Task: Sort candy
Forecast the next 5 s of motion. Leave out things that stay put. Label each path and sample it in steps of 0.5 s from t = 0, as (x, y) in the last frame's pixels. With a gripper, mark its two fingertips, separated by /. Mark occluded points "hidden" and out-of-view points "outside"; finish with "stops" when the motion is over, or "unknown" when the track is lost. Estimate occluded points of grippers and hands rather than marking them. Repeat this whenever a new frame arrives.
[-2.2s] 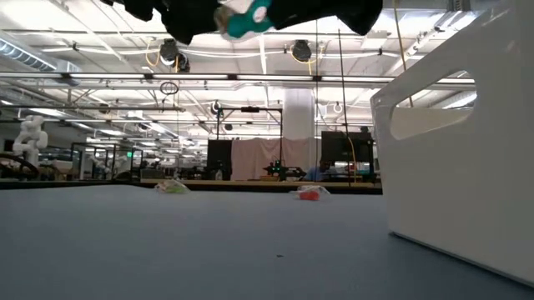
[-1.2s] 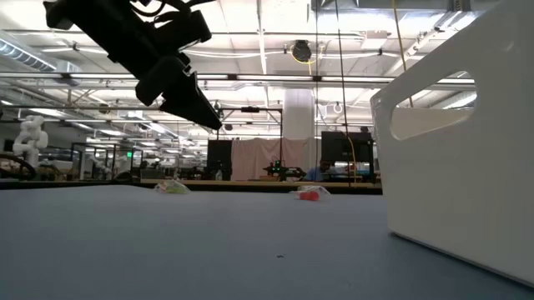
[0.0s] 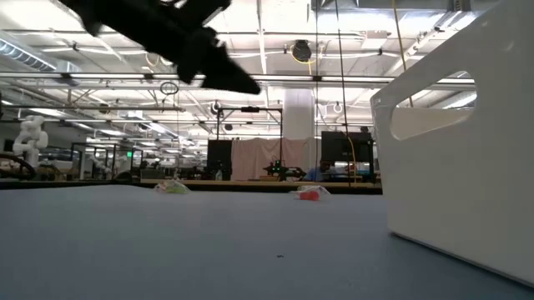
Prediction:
red wrapped candy: (310, 194) (310, 194) (310, 194) (310, 194) (310, 194) (310, 194) (310, 194) (310, 189) (338, 89) hidden hidden
robot's left gripper: (254, 86)/(257, 92) (278, 143)/(283, 148) (279, 152)/(285, 152) (210, 147)/(212, 145) (184, 142)/(187, 138) (186, 141)/(188, 136) (186, 141)/(188, 136) (186, 141)/(188, 136) (186, 141)/(188, 136) (186, 141)/(188, 136) (195, 130)/(197, 121)
robot's right gripper: outside outside (418, 25)/(422, 30) (316, 113)/(325, 112) (312, 159)/(326, 159) (313, 199)/(328, 194) (315, 202)/(323, 198) (322, 197)/(325, 196) (346, 113)/(347, 114) outside outside

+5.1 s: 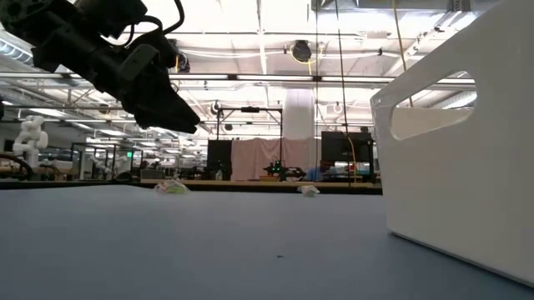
robot's left gripper: (195, 129)/(197, 120) (195, 129)/(197, 120) (195, 129)/(198, 120) (196, 128)/(198, 119) (198, 124)/(201, 114) (201, 121)/(203, 111) (199, 122)/(203, 114) (196, 126)/(200, 119) (192, 131)/(197, 126) stops
robot's right gripper: outside outside outside outside outside (407, 62)/(417, 62) (315, 98)/(331, 97) (300, 128)/(320, 123) (303, 165)/(321, 159) (302, 185)/(322, 179) (305, 195)/(327, 190)

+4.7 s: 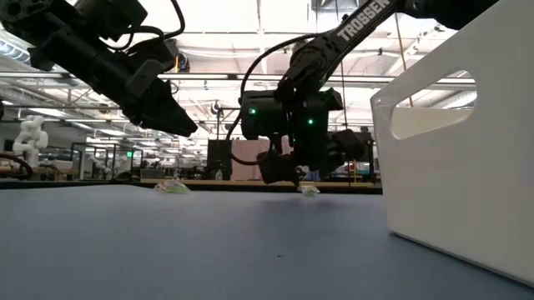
pale green wrapped candy: (309, 191) (309, 191) (309, 191) (309, 191) (318, 152) (330, 105) (336, 76) hidden hidden hidden hidden
robot's right gripper: (301, 186)/(322, 180) (305, 197)/(327, 195) (307, 200)/(321, 198) (311, 200)/(317, 200) (309, 169)/(316, 168) (316, 107)/(323, 107) (373, 60)/(377, 62) outside outside outside outside

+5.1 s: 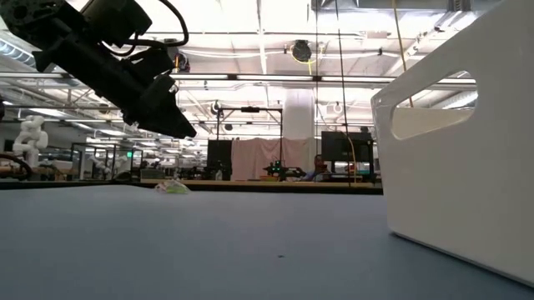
green wrapped candy: (174, 187) (174, 187) (174, 187) (174, 187) (174, 187) (176, 187) (185, 188) (190, 188) (193, 188) (197, 188) (206, 135)
robot's left gripper: (185, 135)/(194, 133) (185, 135)/(194, 134) (184, 138)/(195, 136) (172, 152)/(186, 151) (153, 167)/(168, 165) (150, 186)/(163, 185) (169, 187)/(179, 182) (169, 179)/(179, 181) (175, 190)/(184, 193) (184, 192)/(187, 193) (210, 145)/(210, 144)
robot's right gripper: outside outside outside outside outside outside outside outside outside outside (348, 19)/(363, 28)

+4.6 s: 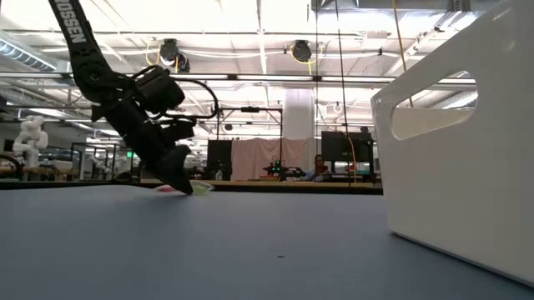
green wrapped candy: (198, 188) (208, 121) (215, 67) (211, 63) (208, 58) (207, 57) (208, 58) hidden hidden hidden hidden
robot's left gripper: (187, 192)/(189, 193) (212, 127)/(212, 126) (205, 74)/(200, 73) (196, 63)/(190, 62) (196, 63)/(190, 62) (196, 62)/(190, 61) (206, 60)/(187, 53) (212, 67)/(202, 63) (209, 78)/(211, 77) (196, 109)/(206, 110) (186, 125)/(197, 128)
robot's right gripper: outside (330, 23)/(345, 30) (243, 52)/(260, 50) (214, 64)/(230, 58) (196, 57)/(210, 54) (198, 57)/(205, 57) (201, 61)/(207, 61) (226, 58)/(230, 59) outside outside outside

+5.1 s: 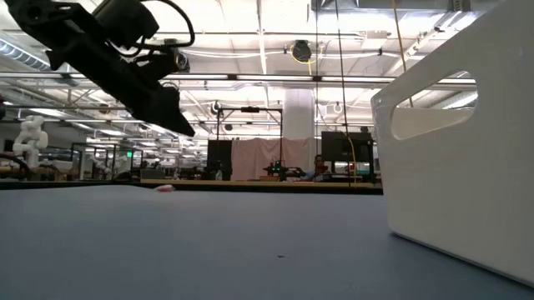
red wrapped candy: (164, 188) (164, 188) (164, 188) (164, 189) (163, 189) (162, 189) (172, 184) (189, 175) (213, 149) (235, 98) (236, 51)
robot's left gripper: (182, 129)/(193, 132) (178, 133)/(191, 137) (169, 145)/(182, 151) (150, 154)/(168, 157) (158, 172)/(177, 172) (152, 182)/(173, 184) (156, 190)/(168, 192) (172, 185)/(179, 186) (202, 149)/(207, 149) (222, 96)/(222, 91) (224, 40)/(220, 31)

